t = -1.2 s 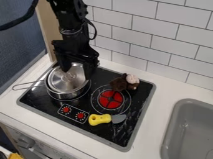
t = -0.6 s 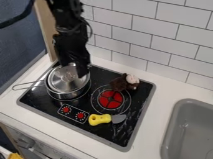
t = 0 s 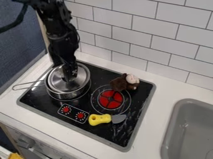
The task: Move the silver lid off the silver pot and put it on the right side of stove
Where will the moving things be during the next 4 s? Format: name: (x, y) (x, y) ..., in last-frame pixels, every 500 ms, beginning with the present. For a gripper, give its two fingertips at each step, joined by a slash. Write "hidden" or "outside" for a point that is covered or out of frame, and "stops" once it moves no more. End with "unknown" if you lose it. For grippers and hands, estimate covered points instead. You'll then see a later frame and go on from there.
silver lid: (68, 78) (67, 76) (66, 77) (67, 77) (80, 72) (121, 89) (141, 110) (148, 116) (150, 115)
black robot gripper: (63, 70)/(68, 81) (64, 74)/(67, 81) (63, 77)/(66, 80) (63, 77)/(66, 79) (76, 72)/(78, 74) (117, 90)/(120, 92) (136, 111)/(139, 113) (142, 116)/(146, 119) (137, 107)/(148, 118)

